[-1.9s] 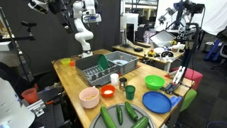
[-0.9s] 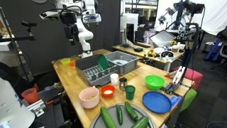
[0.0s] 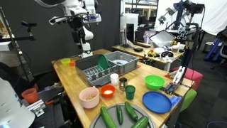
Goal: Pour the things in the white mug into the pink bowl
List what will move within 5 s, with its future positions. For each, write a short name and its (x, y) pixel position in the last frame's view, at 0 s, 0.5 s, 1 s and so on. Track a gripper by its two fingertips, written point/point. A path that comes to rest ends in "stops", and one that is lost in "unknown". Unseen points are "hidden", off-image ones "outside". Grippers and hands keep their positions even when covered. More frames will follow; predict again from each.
gripper: (82, 48)/(85, 44) (91, 61)/(97, 55) (91, 62)/(99, 56) (91, 62)/(100, 56) (94, 67)/(104, 62) (95, 67)/(105, 63) (100, 69)/(110, 66) (104, 75)/(114, 72) (106, 78)/(115, 76) (108, 81)/(117, 78) (110, 82)/(119, 79)

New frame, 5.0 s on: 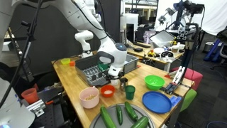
white mug: (115, 79) (115, 79) (114, 79) (114, 80) (114, 79) (113, 78) (113, 76) (109, 81) (105, 89) (105, 84) (95, 82)
gripper: (110, 82)/(119, 79) (111, 83)/(120, 80) (112, 83)/(119, 80) (115, 82)/(116, 82) (115, 81)/(116, 81) (115, 79)/(116, 79) (114, 78)/(115, 77) (110, 77)/(111, 76) (105, 88)/(106, 87) (107, 82)/(109, 81) (93, 80)/(95, 80)

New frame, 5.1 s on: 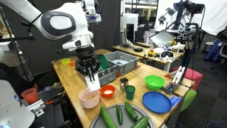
white mug: (93, 82) (90, 84) (88, 86) (85, 88) (86, 88) (87, 89) (88, 89) (86, 90) (81, 92) (83, 91) (85, 90)
gripper: (93, 80)/(94, 80) (93, 80)/(94, 80) (90, 82)/(92, 81) (85, 82)/(87, 82) (86, 82)/(88, 82) (89, 83)/(90, 83) (89, 83)/(91, 83) (88, 84)/(90, 83) (84, 85)/(85, 85) (87, 81)/(89, 81) (89, 82)/(90, 83)

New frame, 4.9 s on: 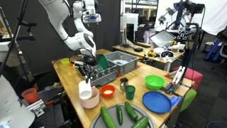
white mug: (85, 90) (86, 90) (86, 89) (90, 88) (91, 87) (91, 86) (91, 87) (90, 87) (90, 87) (90, 87) (91, 86)
gripper: (88, 82)/(90, 83) (89, 82)/(90, 83) (89, 82)/(90, 82) (93, 80)/(94, 81) (93, 79)/(94, 79) (92, 78)/(94, 79) (92, 78)/(94, 79) (92, 78)/(93, 78) (91, 79)/(92, 79) (91, 80)/(92, 80) (92, 78)/(94, 78)

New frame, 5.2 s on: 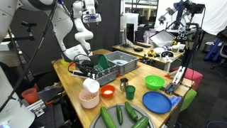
white mug: (91, 85) (91, 85) (91, 85) (89, 89) (88, 90) (90, 87) (97, 77) (103, 69) (104, 67) (104, 69) (109, 71)
gripper: (93, 77)/(94, 78) (93, 77)/(94, 77) (92, 77)/(94, 78) (91, 80)/(92, 80) (89, 82)/(91, 83) (91, 81)/(92, 81) (97, 74)/(98, 74) (103, 66)/(104, 66) (103, 69)/(104, 68) (104, 69)/(105, 68) (108, 72)/(109, 71)

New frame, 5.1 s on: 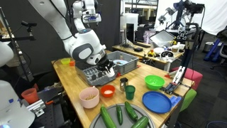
white mug: (110, 72) (113, 73) (110, 75) (110, 74) (111, 74) (113, 77) (112, 81) stops
gripper: (109, 72)/(110, 71) (112, 73)/(113, 72) (110, 75)/(111, 74) (110, 75)/(111, 74) (111, 75)/(112, 74) (114, 78)/(115, 78) (113, 82)/(114, 82) (111, 82)/(116, 82) (108, 79)/(119, 78) (100, 75)/(111, 73) (90, 77)/(101, 74)

